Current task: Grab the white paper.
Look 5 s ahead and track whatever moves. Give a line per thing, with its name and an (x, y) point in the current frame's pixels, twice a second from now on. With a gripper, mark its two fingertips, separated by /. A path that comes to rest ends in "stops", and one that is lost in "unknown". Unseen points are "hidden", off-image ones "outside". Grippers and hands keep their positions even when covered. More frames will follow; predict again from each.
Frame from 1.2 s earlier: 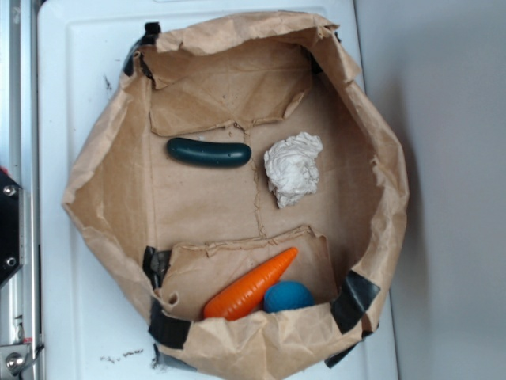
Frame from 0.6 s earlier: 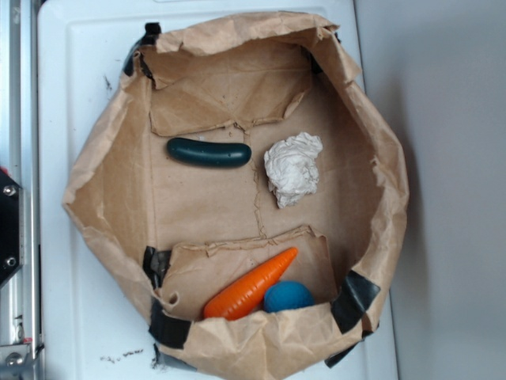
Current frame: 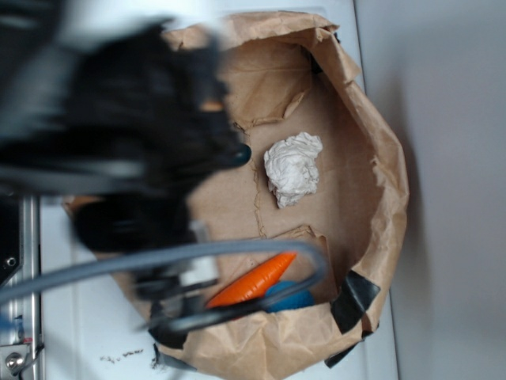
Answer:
crumpled white paper: (293, 168) (293, 168) (293, 168) (293, 168) hidden hidden hidden hidden (310, 162) (303, 161) (300, 161)
black robot gripper: (194, 146)/(202, 218) (238, 152)/(249, 214) (239, 154)/(251, 216) (248, 152)/(256, 212) (279, 148)/(279, 205) (305, 146)/(294, 200) (313, 146)/(289, 198) (302, 157)/(274, 205) (300, 169)/(268, 211) (297, 172)/(267, 210) (296, 172)/(269, 207)

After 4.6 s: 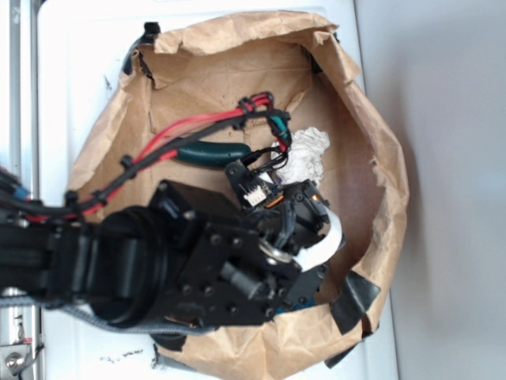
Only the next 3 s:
crumpled white paper: (302, 161) (301, 161) (304, 161) (306, 160) (304, 163) (299, 172) (286, 192)
black robot gripper: (296, 172)/(267, 210) (298, 171)/(271, 205) (308, 167)/(279, 196) (315, 164)/(287, 186) (313, 167)/(286, 188) (305, 175)/(280, 198) (289, 188)/(267, 215)

